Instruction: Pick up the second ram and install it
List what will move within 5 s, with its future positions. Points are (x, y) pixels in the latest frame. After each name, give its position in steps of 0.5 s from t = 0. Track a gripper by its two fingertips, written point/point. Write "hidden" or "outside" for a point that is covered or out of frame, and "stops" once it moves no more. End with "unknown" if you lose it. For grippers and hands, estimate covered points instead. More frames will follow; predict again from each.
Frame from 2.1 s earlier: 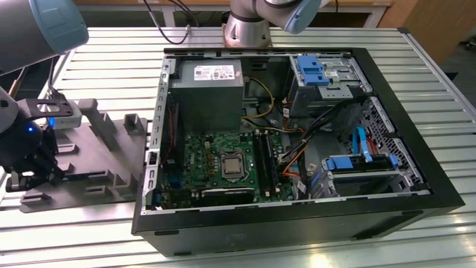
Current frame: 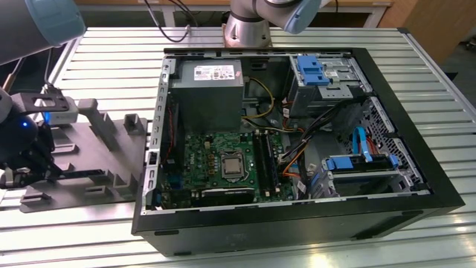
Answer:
dark RAM stick: (66, 176) (65, 175) (64, 174) (63, 174) (62, 173) (61, 172) (60, 171) stops
gripper: (57, 179)/(56, 180) (56, 178)/(55, 179) (54, 177)/(54, 178) (53, 176)/(53, 177) (52, 175)/(52, 176) (51, 174)/(51, 175) (50, 174)/(50, 175) stops

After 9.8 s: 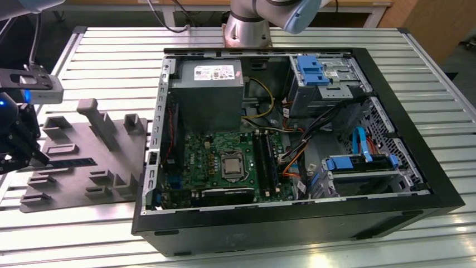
gripper: (43, 168)/(43, 169) (43, 168)/(42, 169) (42, 167)/(42, 168) (42, 167)/(41, 168) (41, 166)/(41, 167) (40, 166)/(40, 167) (40, 165)/(39, 166) (39, 164)/(39, 165) (38, 164)/(38, 165) stops

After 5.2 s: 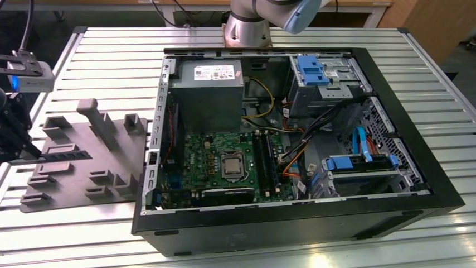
dark RAM stick: (49, 159) (48, 158) (47, 157) (46, 156) (45, 155) (44, 154) (43, 153) stops
gripper: (35, 162)/(35, 163) (34, 161)/(33, 161) (32, 160)/(32, 160) (31, 159)/(31, 160) (30, 158)/(30, 159) (29, 157)/(29, 158) (28, 156)/(28, 157) stops

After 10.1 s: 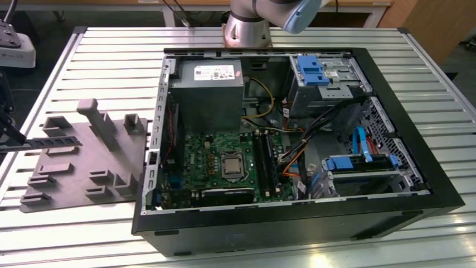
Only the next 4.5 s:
dark RAM stick: (35, 144) (34, 143) (34, 143) (33, 142) (32, 141) (31, 140) (30, 139) (29, 137) stops
gripper: (19, 148)/(18, 149) (18, 147)/(17, 148) (16, 146)/(16, 147) (16, 145)/(15, 146) (15, 145)/(14, 146) (14, 144)/(13, 145) (13, 143)/(12, 144) (11, 142)/(10, 143) stops

